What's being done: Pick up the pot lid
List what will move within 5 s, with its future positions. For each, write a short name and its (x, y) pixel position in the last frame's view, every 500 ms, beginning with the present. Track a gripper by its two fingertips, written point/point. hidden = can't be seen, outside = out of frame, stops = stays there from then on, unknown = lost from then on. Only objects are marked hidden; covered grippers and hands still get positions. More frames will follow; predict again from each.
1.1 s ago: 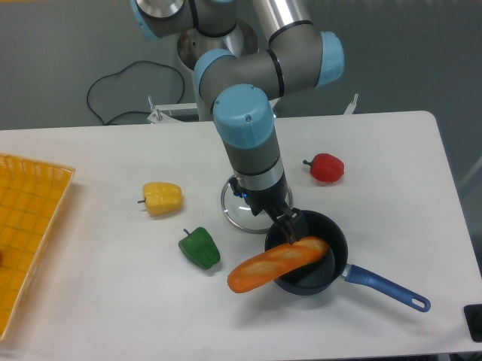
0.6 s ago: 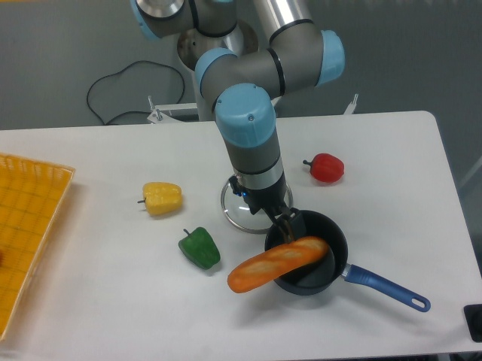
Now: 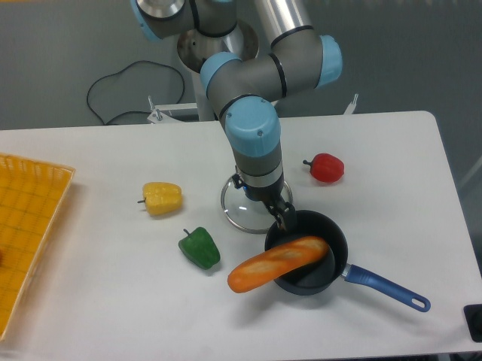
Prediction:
gripper: (284, 225)/(256, 197) (275, 211)/(250, 181) (269, 202)/(253, 169) (257, 207)/(249, 171) (253, 199)/(246, 164) (256, 209)/(250, 174) (257, 206)/(252, 171) (258, 206)/(253, 173) (258, 200)/(255, 185) (258, 196)/(257, 188) (254, 199)/(252, 191)

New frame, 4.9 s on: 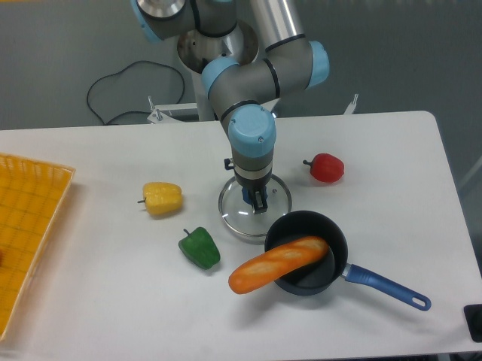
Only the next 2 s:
glass pot lid with blue knob: (255, 205) (245, 199) (236, 192) stops
gripper: (255, 199)/(253, 191) (249, 197)/(246, 189) (235, 185)/(232, 177) (230, 183)/(227, 176) (231, 185)/(228, 178)

